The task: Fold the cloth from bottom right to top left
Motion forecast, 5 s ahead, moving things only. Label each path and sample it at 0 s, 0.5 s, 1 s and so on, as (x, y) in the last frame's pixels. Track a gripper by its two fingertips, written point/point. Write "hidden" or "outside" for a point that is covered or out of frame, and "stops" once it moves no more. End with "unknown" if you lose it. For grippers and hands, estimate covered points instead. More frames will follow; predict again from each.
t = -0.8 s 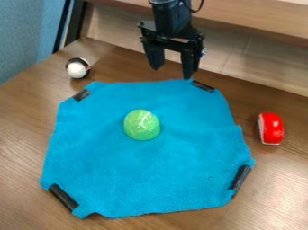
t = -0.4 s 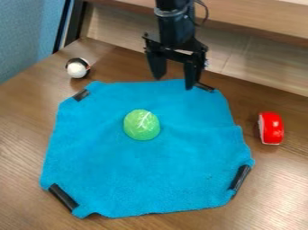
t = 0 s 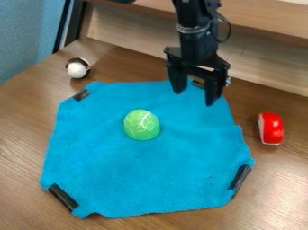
blue cloth: (143, 147) (143, 147) (143, 147) (144, 147) (144, 148) (145, 148) (137, 143) (127, 138) (122, 133) (119, 124) (117, 124)
black robot gripper: (178, 93)/(209, 105) (194, 119)/(227, 135) (211, 144)/(245, 165) (225, 166)/(258, 188) (228, 170)/(249, 184) (232, 175)/(240, 179) (222, 152)/(228, 154) (201, 122)/(206, 122) (167, 93)/(171, 93) (135, 75)/(140, 74) (115, 77)/(120, 76)

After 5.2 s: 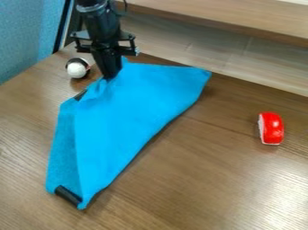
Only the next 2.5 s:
blue cloth: (116, 125) (108, 134) (103, 136) (105, 137) (108, 137) (109, 137)
black robot gripper: (107, 79)/(113, 78) (99, 99)/(103, 98) (94, 119)/(99, 118) (100, 106)/(118, 108) (117, 89)/(145, 94) (131, 80)/(163, 86)

